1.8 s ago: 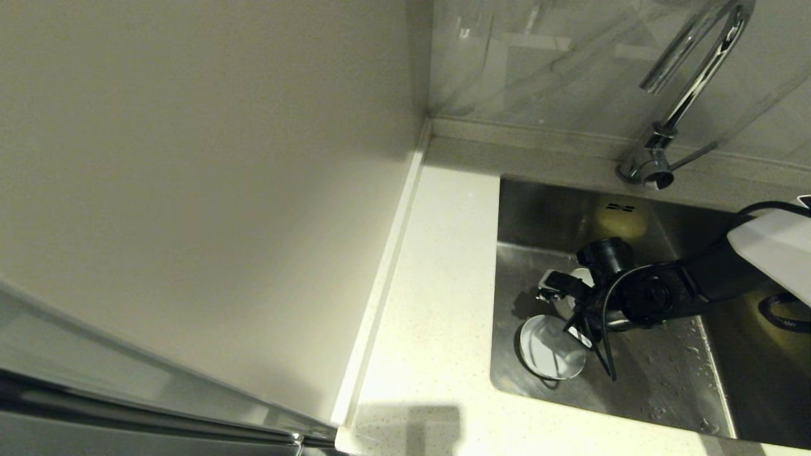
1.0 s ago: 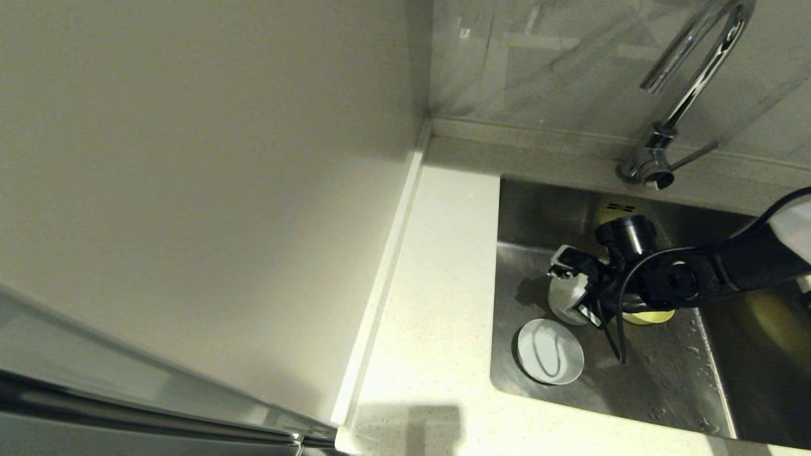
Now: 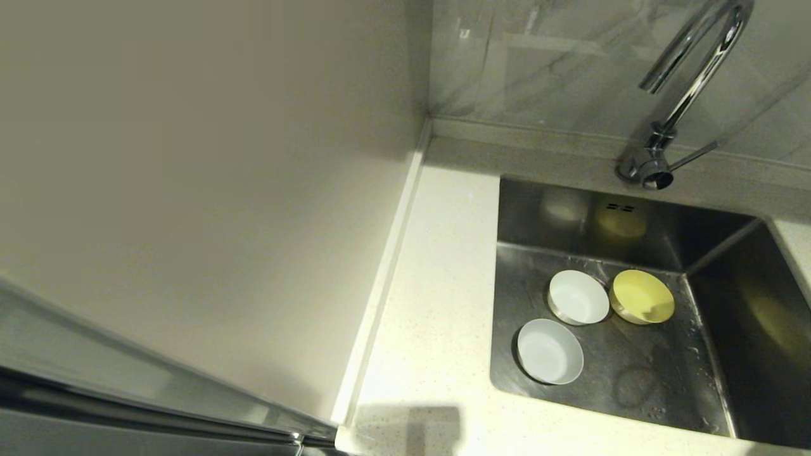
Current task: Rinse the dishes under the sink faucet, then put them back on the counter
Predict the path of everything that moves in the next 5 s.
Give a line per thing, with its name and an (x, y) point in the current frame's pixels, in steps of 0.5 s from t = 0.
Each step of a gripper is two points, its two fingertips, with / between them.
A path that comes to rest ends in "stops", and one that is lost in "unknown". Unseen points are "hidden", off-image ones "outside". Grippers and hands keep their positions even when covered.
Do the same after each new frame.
robot's right gripper: outside outside outside (809, 156)/(810, 156) (772, 136)/(773, 136) (749, 119)/(751, 119) (724, 120)/(725, 121) (709, 121)/(710, 121) (700, 131)/(701, 132) (699, 133)/(700, 133) (700, 138)/(701, 139)

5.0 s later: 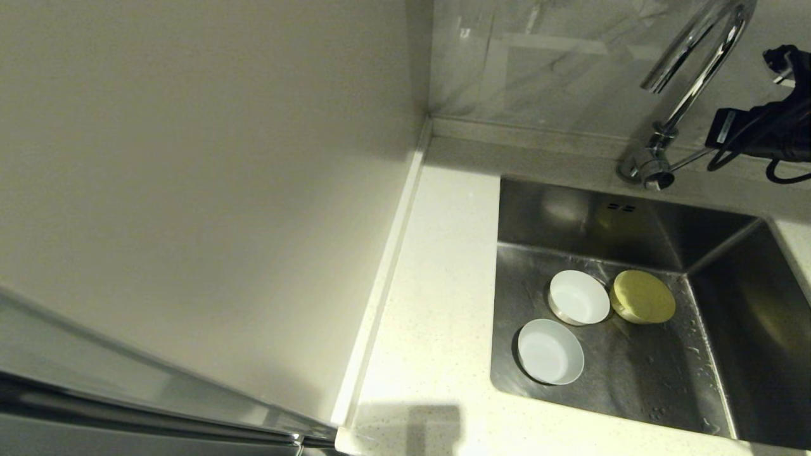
robot's right gripper: (700, 138)/(701, 139) (709, 150)/(711, 150) (725, 159)/(726, 159) (746, 167)/(748, 167) outside outside outside outside outside outside outside

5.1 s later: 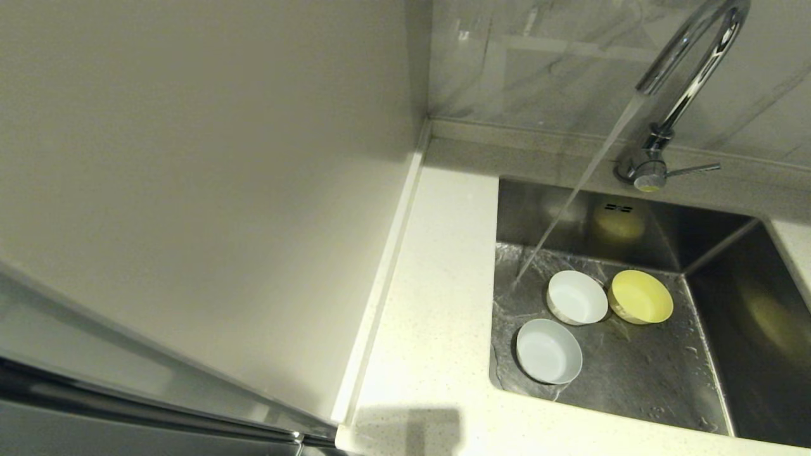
robot's right gripper: outside outside outside outside outside outside outside outside outside (788, 226)/(790, 227) (736, 211)/(737, 212)

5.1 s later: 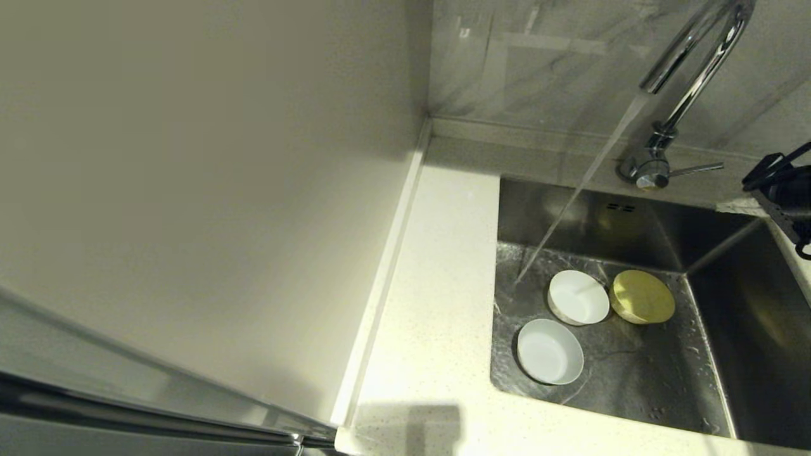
robot's right gripper: (724, 205)/(725, 206) (710, 194)/(711, 196) (715, 172)/(716, 173) (723, 150)/(724, 151) (742, 139)/(743, 140) (775, 154)/(777, 155) (744, 179)/(746, 180) (718, 172)/(719, 172) (711, 157)/(712, 158) (718, 155)/(719, 156) (723, 204)/(724, 205)

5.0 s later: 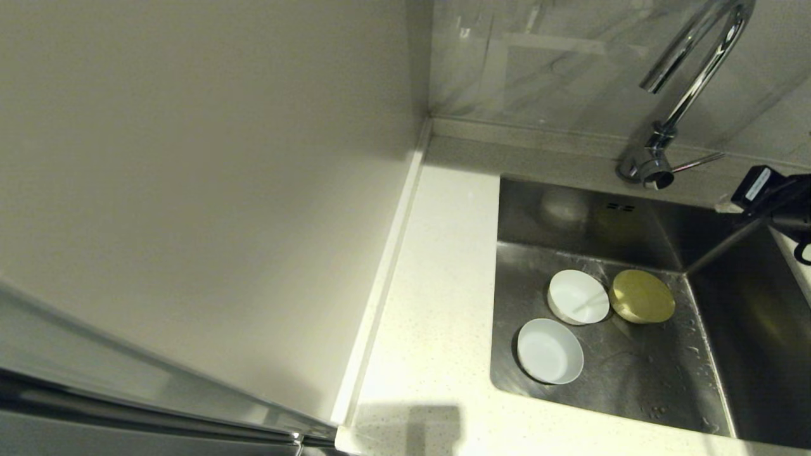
robot's right gripper: (723, 204)/(724, 205) (714, 295)/(716, 295) (684, 306)/(703, 301) (627, 284)/(663, 269) (613, 295)/(655, 278) (618, 294)/(663, 278) (622, 298)/(660, 275) (633, 311)/(664, 281) (635, 324)/(662, 292) (633, 310)/(639, 303) (631, 304)/(631, 304)

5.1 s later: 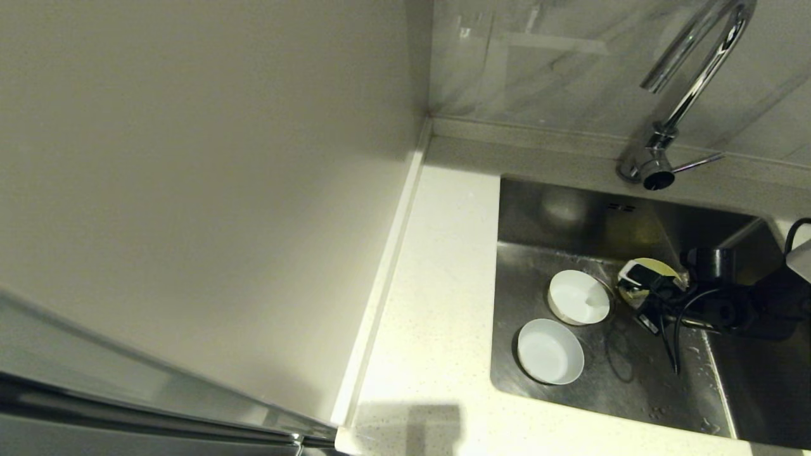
yellow bowl: (649, 285) (684, 273) (768, 250) (786, 241) (805, 233) hidden (810, 236) hidden hidden hidden hidden
robot's right gripper: (632, 302)/(633, 302) (665, 287)/(666, 286) (752, 264)/(753, 263) (797, 230)/(798, 229) (807, 232)/(809, 231) outside outside (807, 224)/outside (690, 277)/(748, 259) (611, 284)/(672, 283) (592, 299)/(648, 300)

